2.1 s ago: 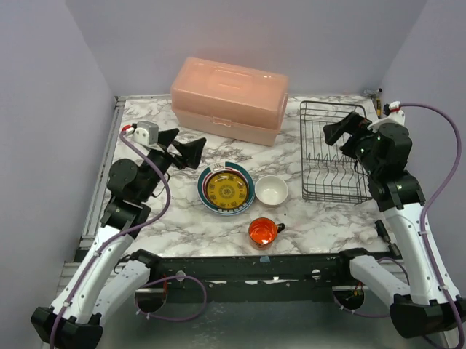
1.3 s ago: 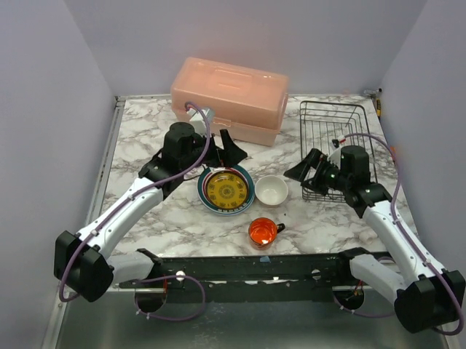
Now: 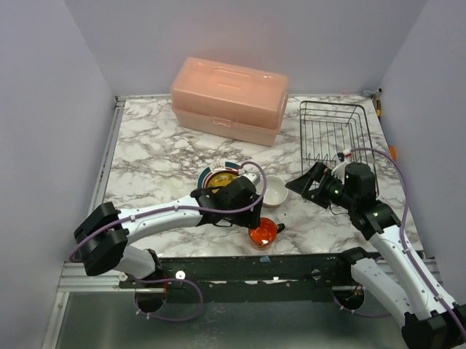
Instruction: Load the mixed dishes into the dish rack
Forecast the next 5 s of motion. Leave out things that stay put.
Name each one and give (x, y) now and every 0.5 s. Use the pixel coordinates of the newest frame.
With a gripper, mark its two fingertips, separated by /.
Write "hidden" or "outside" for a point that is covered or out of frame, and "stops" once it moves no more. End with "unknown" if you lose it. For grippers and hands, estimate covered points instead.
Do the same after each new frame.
orange mug: (264, 233) (264, 233) (263, 230) (260, 212) (254, 179) (243, 168) (242, 163) (244, 168) (244, 174) (243, 178) (241, 177)
robot's left gripper: (242, 218)/(259, 223) (246, 221)/(255, 225) (251, 226)/(253, 227) (248, 205)/(248, 206) (238, 165)/(238, 166) (228, 161)/(229, 162) (228, 159)/(228, 159) (231, 165)/(231, 165) (233, 169)/(234, 169) (233, 172)/(234, 173) (233, 172)/(233, 173)
robot's right gripper: (287, 184)/(302, 193) (291, 187)/(308, 197) (292, 187)/(310, 197) (293, 188)/(311, 199) (290, 191)/(307, 203) (277, 190)/(292, 203) (268, 174)/(275, 183) (260, 172)/(261, 182) (252, 184)/(253, 192) (253, 188)/(253, 194) (253, 192)/(253, 193)

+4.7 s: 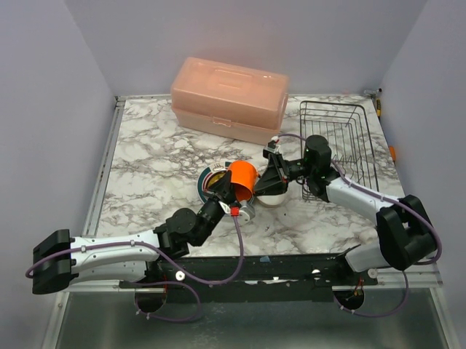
orange mug: (243, 180) (239, 175) (247, 156) (298, 124) (321, 113) (316, 120) stops
robot's left gripper: (233, 173)/(234, 173) (226, 163)/(244, 180) (205, 152)/(234, 167) (207, 151)/(236, 165) (225, 149)/(249, 172) (226, 152)/(249, 175) (224, 151)/(247, 174) (224, 151)/(247, 173) (225, 151)/(248, 174) (226, 152)/(249, 175) (234, 156)/(255, 179)
robot's right gripper: (253, 191)/(253, 193) (251, 191)/(250, 193) (248, 173)/(248, 174) (303, 138)/(305, 138) (319, 127)/(321, 127) (315, 135)/(317, 135) (312, 134)/(313, 134) (314, 134)/(316, 135) (309, 131)/(315, 132) (315, 129)/(329, 134) (314, 157)/(328, 162)

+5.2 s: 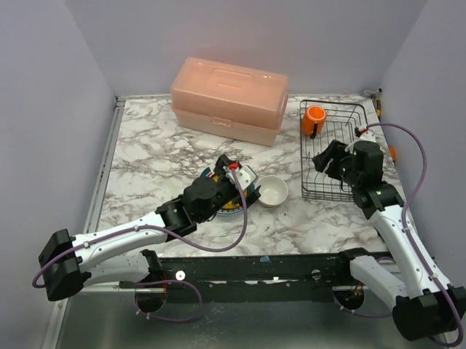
beige bowl with white interior: (272, 190) (272, 190) (272, 190) (272, 190) (272, 191) (265, 188) (247, 165) (237, 159) (237, 159) (236, 162) (235, 164)
robot's left gripper: (240, 162)/(260, 184) (251, 175)/(276, 176) (258, 205)/(274, 191) (265, 206)/(271, 198) (267, 206)/(267, 205) (258, 201)/(258, 201) (238, 163)/(238, 163) (232, 162)/(232, 162) (233, 164)/(233, 163) (232, 166)/(232, 166) (232, 167)/(232, 167)
robot's right gripper: (315, 158)/(330, 163) (323, 160)/(341, 164) (323, 161)/(341, 165) (322, 161)/(340, 165) (322, 161)/(341, 165) (318, 160)/(341, 166) (292, 168)/(307, 169) (244, 178)/(256, 172) (238, 162)/(252, 160) (237, 160)/(250, 160) (233, 161)/(246, 162)

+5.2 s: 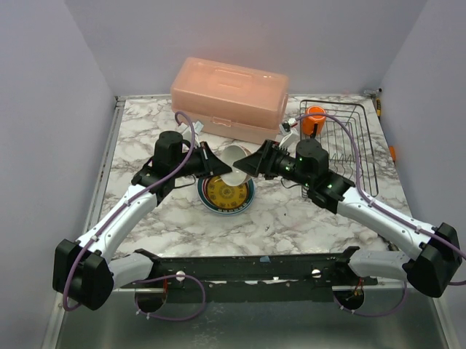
beige bowl with white interior: (235, 165) (235, 169) (247, 162) (288, 139) (336, 121) (352, 119) (349, 123) (343, 125) hidden hidden hidden
robot's left gripper: (231, 168)/(231, 168) (228, 168)/(233, 168) (220, 163)/(235, 163) (210, 143)/(229, 148) (208, 142)/(231, 150) (203, 140)/(226, 148) (205, 141)/(228, 148) stops
robot's right gripper: (235, 164)/(245, 165) (236, 168)/(244, 171) (244, 162)/(251, 169) (288, 138)/(295, 149) (334, 112)/(346, 124) (350, 110)/(366, 120) (345, 116)/(361, 122) (339, 119)/(355, 122) (336, 124)/(352, 125) (338, 124)/(354, 124) (334, 125)/(354, 125)

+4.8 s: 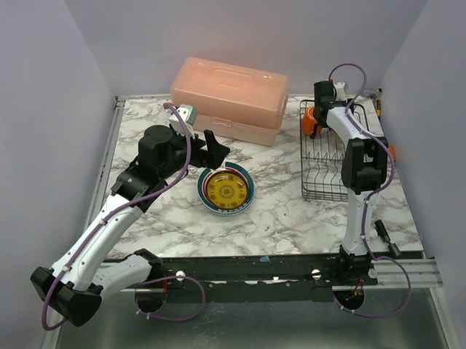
robot's left gripper: (207, 142)/(229, 149) (209, 143)/(231, 149) (209, 143)/(231, 149) (211, 144)/(233, 151) (213, 146)/(235, 152) (214, 147)/(235, 154) (215, 149)/(236, 155) (217, 155)/(237, 158) (211, 188)/(226, 187) (208, 190)/(224, 188) (207, 192)/(220, 191)
robot's right gripper: (338, 126)/(353, 125) (331, 123)/(353, 122) (328, 117)/(351, 119) (326, 135)/(342, 141) (329, 133)/(336, 136) (327, 128)/(339, 132) (290, 148)/(312, 152) (250, 195)/(267, 193) (247, 193)/(254, 193) (246, 188)/(250, 188) (247, 191)/(250, 191)

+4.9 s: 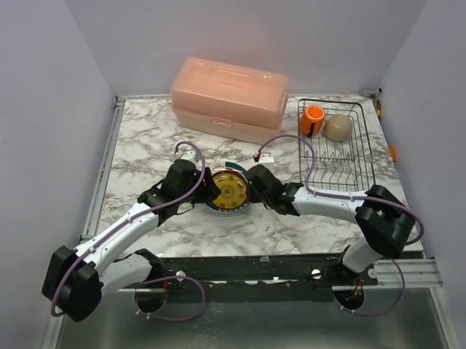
yellow patterned plate: (226, 190) (226, 191) (227, 192) (227, 191) (228, 191) (229, 190) (230, 188) (235, 181) (248, 169) (293, 139) (316, 139)
robot's left gripper: (207, 192)/(220, 191) (205, 195)/(217, 193) (207, 194)/(219, 191) (215, 189)/(215, 189) (212, 186)/(212, 186) (212, 189)/(212, 189) (213, 194)/(213, 194) (211, 194)/(217, 192) (171, 157)/(194, 158) (164, 139)/(191, 143) (183, 156)/(207, 166)
robot's right gripper: (247, 191)/(250, 191) (247, 191)/(248, 191) (248, 192)/(248, 192) (249, 191)/(250, 191) (233, 192)/(252, 184) (217, 212)/(234, 196) (227, 201)/(237, 192) (231, 197)/(232, 196) (239, 174)/(241, 173) (287, 135)/(288, 135) (308, 143)/(309, 143)

